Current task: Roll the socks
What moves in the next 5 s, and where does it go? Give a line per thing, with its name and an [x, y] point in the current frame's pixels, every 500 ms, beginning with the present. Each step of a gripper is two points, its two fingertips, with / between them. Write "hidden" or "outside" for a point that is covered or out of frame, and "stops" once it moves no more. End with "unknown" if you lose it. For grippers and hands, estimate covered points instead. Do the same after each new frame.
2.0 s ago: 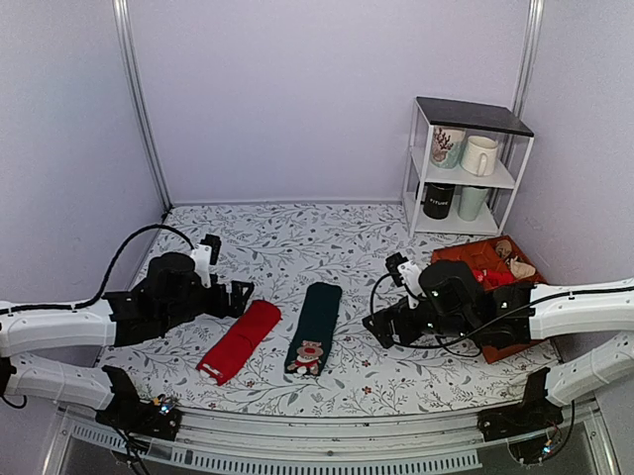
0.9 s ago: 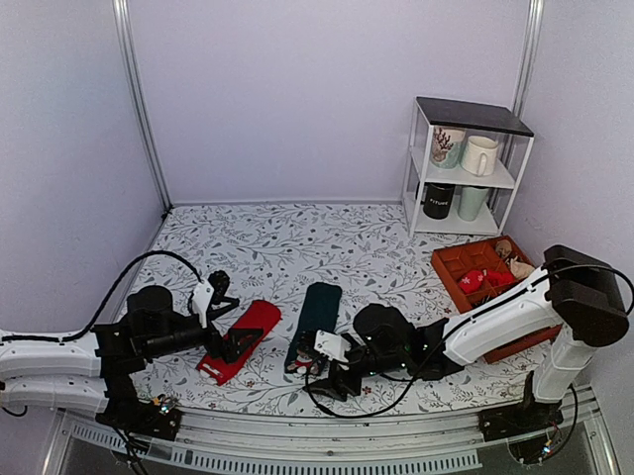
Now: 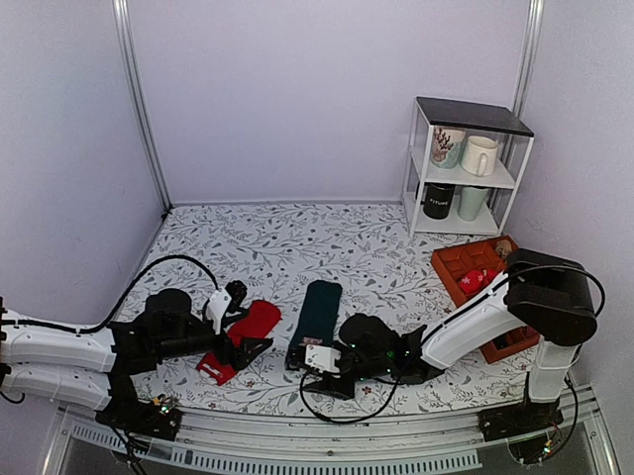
dark green reindeer sock: [315, 327] [316, 326] [318, 328] [330, 326] [343, 333] stops
robot's left gripper: [249, 313]/[272, 342] [249, 313]/[272, 342] [249, 313]/[272, 342] [264, 321]/[279, 353] [304, 339]/[313, 373] [323, 364]/[324, 385] [325, 366]/[328, 389] [331, 376]/[331, 376] [327, 373]/[327, 373] [331, 372]/[331, 372] [334, 372]/[334, 372]
robot's right gripper: [304, 389]/[305, 369] [298, 372]/[301, 349] [304, 375]/[305, 366] [324, 365]/[325, 364] [333, 376]/[333, 376] [333, 377]/[334, 376] [333, 377]/[334, 377] [335, 377]/[336, 377] [339, 358]/[342, 353] [338, 392]/[344, 368] [342, 381]/[348, 359]

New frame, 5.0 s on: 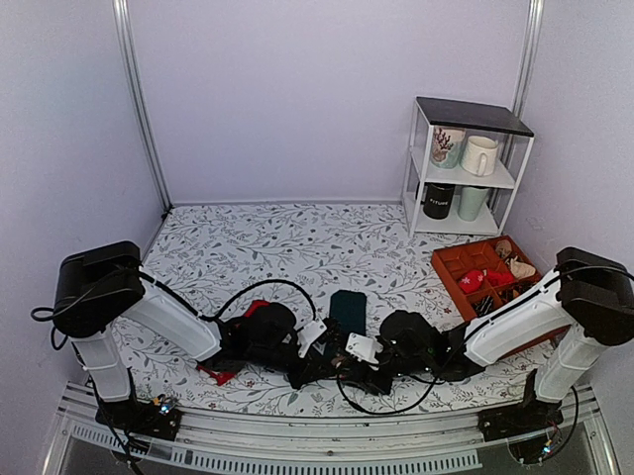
dark green reindeer sock: [345, 332] [349, 335] [356, 339] [360, 343] [359, 345] [354, 345] [351, 344] [350, 344] [350, 344] [348, 346] [344, 350]
robot's left gripper: [334, 372]/[334, 372] [324, 362]/[332, 376] [329, 348]/[334, 382] [339, 369]/[340, 392] [341, 380]/[341, 381] [344, 380]/[344, 381] [342, 381]/[342, 381] [342, 381]/[342, 381] [338, 377]/[341, 384] [315, 361]/[320, 385] [329, 368]/[331, 389]
robot's right gripper: [342, 381]/[348, 359] [343, 373]/[345, 370] [350, 376]/[352, 374] [352, 380]/[354, 379] [352, 383]/[353, 382] [365, 371]/[373, 362] [362, 390]/[368, 370] [354, 386]/[357, 371] [352, 379]/[353, 376] [349, 381]/[350, 379] [345, 387]/[346, 386]

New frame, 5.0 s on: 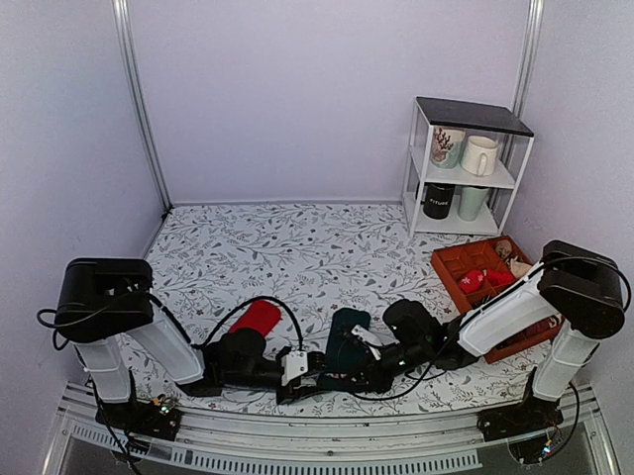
robot's left gripper: [329, 368]/[331, 389] [336, 381]/[337, 384] [333, 383]/[333, 384] [330, 385]/[331, 386] [330, 385]/[330, 386] [309, 369]/[315, 391] [320, 365]/[322, 394] [329, 378]/[330, 394] [334, 386]/[334, 387] stops
robot's right gripper: [345, 387]/[346, 386] [344, 389]/[345, 387] [365, 386]/[371, 373] [350, 393]/[354, 372] [342, 395]/[344, 381] [339, 386]/[340, 383] [345, 385]/[345, 384] [346, 389]/[347, 388] [351, 388]/[355, 382] [357, 391]/[362, 372] [353, 400]/[357, 381]

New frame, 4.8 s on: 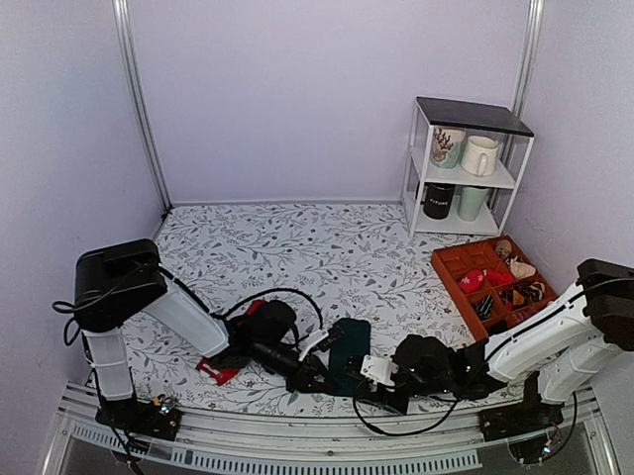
robot's left gripper: [336, 388]/[336, 389] [335, 388]/[335, 389] [331, 385]/[333, 390] [312, 360]/[314, 380] [329, 383]/[328, 403] [336, 389]/[335, 404] [342, 394]/[342, 396] [341, 395]/[342, 396] [340, 394]/[341, 396] [339, 394]/[339, 398] [329, 368]/[329, 392]
robot's right gripper: [357, 400]/[361, 381] [344, 399]/[348, 380] [340, 391]/[341, 387] [342, 390]/[343, 388] [344, 395]/[345, 394] [346, 396]/[347, 394] [350, 394]/[354, 391] [359, 389]/[364, 371] [359, 402]/[363, 383] [356, 400]/[359, 391] [350, 399]/[353, 393]

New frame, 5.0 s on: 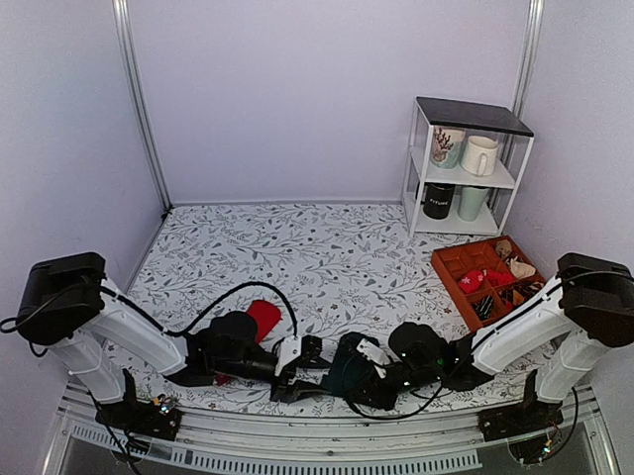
dark green reindeer sock: [351, 367] [347, 370] [351, 372] [347, 370] [346, 371] [343, 373] [340, 372] [339, 374] [345, 375] [352, 376] [352, 377]
robot's left gripper: [330, 367]/[330, 391] [335, 381]/[334, 401] [340, 390]/[340, 395] [337, 393]/[337, 396] [337, 393]/[338, 396] [337, 393]/[337, 396] [323, 372]/[323, 396] [324, 381]/[324, 405] [330, 391]/[330, 394] [339, 393]/[340, 394] [337, 392]/[338, 393]
robot's right gripper: [348, 399]/[351, 393] [345, 402]/[348, 397] [344, 404]/[349, 397] [370, 393]/[376, 374] [354, 406]/[360, 384] [353, 398]/[355, 393] [350, 395]/[352, 392] [347, 398]/[348, 395] [348, 401]/[350, 399] [361, 391]/[367, 376] [351, 411]/[354, 390]

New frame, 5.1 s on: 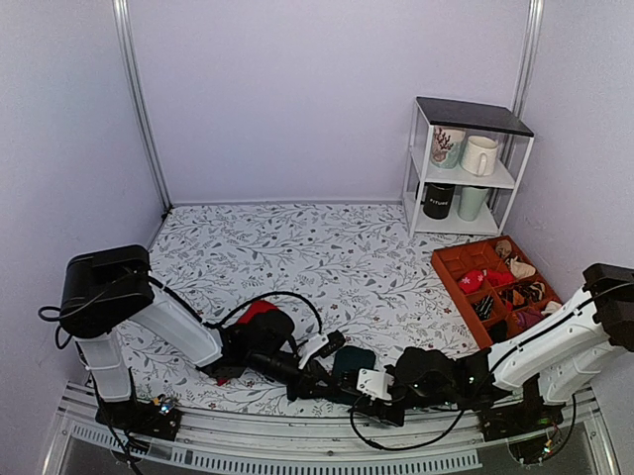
robot's left gripper: [337, 392]/[338, 393] [321, 379]/[326, 401] [325, 367]/[325, 412] [328, 383]/[328, 413] [334, 379]/[334, 415] [336, 393]/[336, 404] [335, 393]/[336, 400] [336, 395]/[337, 401] [335, 391]/[337, 404] [327, 372]/[329, 414] [334, 372]/[334, 415]
robot's right gripper: [349, 411]/[352, 391] [345, 399]/[347, 395] [345, 397]/[346, 395] [347, 399]/[348, 398] [346, 401]/[348, 399] [347, 401]/[348, 399] [360, 386]/[364, 371] [355, 404]/[359, 385] [352, 403]/[354, 397] [358, 397]/[360, 393] [351, 400]/[353, 397]

